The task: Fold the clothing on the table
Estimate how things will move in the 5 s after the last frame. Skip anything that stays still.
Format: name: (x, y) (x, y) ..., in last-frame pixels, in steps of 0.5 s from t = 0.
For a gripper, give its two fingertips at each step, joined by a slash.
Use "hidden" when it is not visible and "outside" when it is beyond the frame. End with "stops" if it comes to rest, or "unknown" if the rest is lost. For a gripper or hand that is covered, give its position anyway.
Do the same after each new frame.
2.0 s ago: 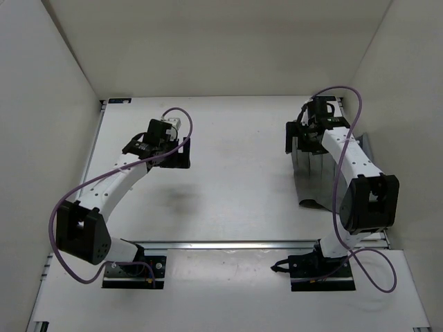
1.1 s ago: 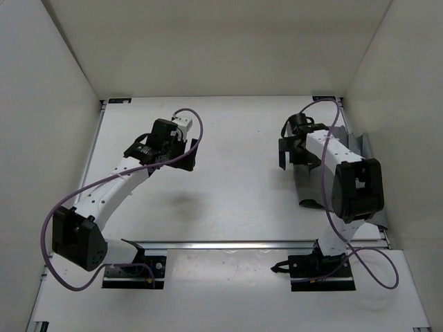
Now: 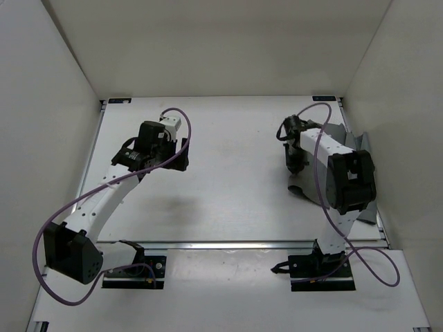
grey pleated skirt: (334, 172) (210, 120) (228, 177) (228, 178) (228, 178) (230, 178) (235, 174) (242, 168) (242, 168) (234, 167) (227, 167)
robot's left gripper: (165, 158)/(188, 163) (162, 148)/(185, 147) (178, 154)/(198, 152) (186, 177)/(205, 173) (168, 172)/(187, 166) (163, 176)/(183, 170) (165, 172)/(185, 167) (177, 177)/(197, 172) (198, 205)/(215, 197) (208, 216)/(224, 206) (202, 211)/(205, 209)
robot's right gripper: (293, 173)/(293, 173) (245, 100)/(245, 100) (275, 185)/(280, 186) (262, 159)/(281, 155) (227, 193)/(242, 181) (225, 193)/(225, 193) (282, 109)/(286, 109) (291, 153)/(313, 154) (289, 179)/(305, 182) (286, 190)/(286, 190) (277, 192)/(277, 192)

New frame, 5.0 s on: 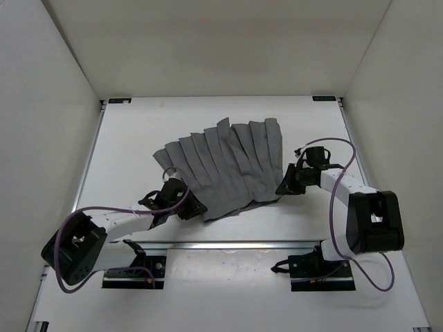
grey pleated skirt: (226, 167) (231, 143) (242, 80) (238, 152) (245, 144) (244, 113) (232, 169) (228, 161) stops
robot's left gripper: (203, 212)/(207, 209) (197, 170)/(197, 170) (194, 68)/(194, 68) (189, 190)/(189, 190) (199, 134)/(200, 134) (196, 107)/(197, 107) (187, 168)/(187, 168) (181, 160)/(199, 152) (184, 155)/(199, 150) (179, 173)/(198, 167) (178, 179)/(194, 175)
robot's right gripper: (276, 192)/(277, 192) (272, 168)/(273, 168) (292, 71)/(292, 71) (270, 187)/(271, 187) (278, 131)/(278, 131) (295, 110)/(295, 110) (276, 176)/(276, 176) (268, 141)/(282, 148) (275, 147)/(288, 150) (273, 156)/(291, 157) (279, 154)/(285, 154)

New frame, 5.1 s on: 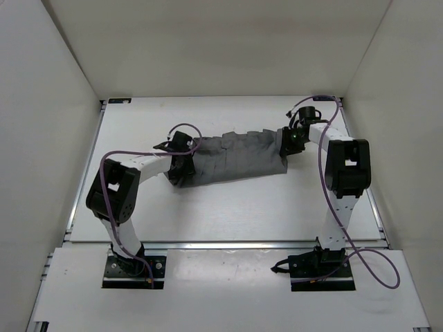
grey pleated skirt: (228, 159) (234, 151) (234, 143) (226, 152) (223, 160) (222, 157) (221, 154) stops
robot's left gripper: (179, 178)/(193, 175) (195, 164)/(198, 163) (217, 164)/(221, 164) (214, 175)/(218, 174) (200, 185)/(212, 179) (197, 167)/(210, 159) (215, 174)/(229, 163) (219, 163)/(228, 150) (216, 161)/(220, 147) (221, 157)/(227, 141) (216, 163)/(225, 148)
robot's right gripper: (280, 154)/(283, 154) (282, 147)/(282, 147) (237, 118)/(237, 118) (211, 136)/(211, 136) (209, 168)/(219, 168) (247, 127)/(253, 126) (254, 151)/(254, 151) (248, 150)/(248, 150) (246, 153)/(246, 153) (246, 154)/(247, 154) (252, 150)/(253, 150)

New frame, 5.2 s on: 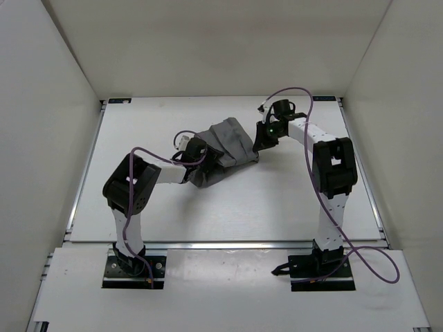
grey pleated skirt: (221, 152) (223, 151) (199, 147) (186, 154) (181, 160) (176, 160) (175, 159) (174, 158) (181, 165) (188, 171) (191, 177)
robot's left gripper: (217, 164)/(223, 152) (221, 155)/(221, 155) (207, 126)/(207, 125) (184, 161)/(184, 161) (201, 135)/(201, 134) (204, 130)/(204, 130) (199, 133)/(199, 133) (193, 133)/(193, 133) (191, 136)/(191, 136) (202, 166)/(202, 165) (195, 183)/(196, 183)
robot's right gripper: (253, 150)/(253, 150) (252, 150)/(253, 150) (249, 145)/(255, 145) (235, 144)/(241, 142) (231, 168)/(231, 168) (205, 178)/(205, 178) (189, 172)/(189, 172) (189, 174)/(189, 174) (205, 168)/(205, 168) (215, 168)/(215, 168) (217, 172)/(217, 172)

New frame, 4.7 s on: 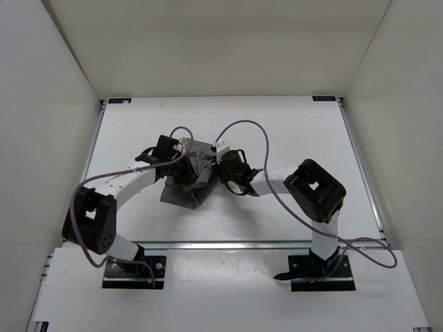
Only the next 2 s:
robot's left gripper: (201, 183)/(201, 183) (197, 193)/(198, 193) (183, 200)/(202, 191) (180, 178)/(183, 175) (185, 200)/(188, 198)
robot's right gripper: (217, 170)/(217, 170) (222, 167)/(224, 166) (225, 149)/(225, 149) (207, 166)/(207, 166) (213, 166)/(216, 165)

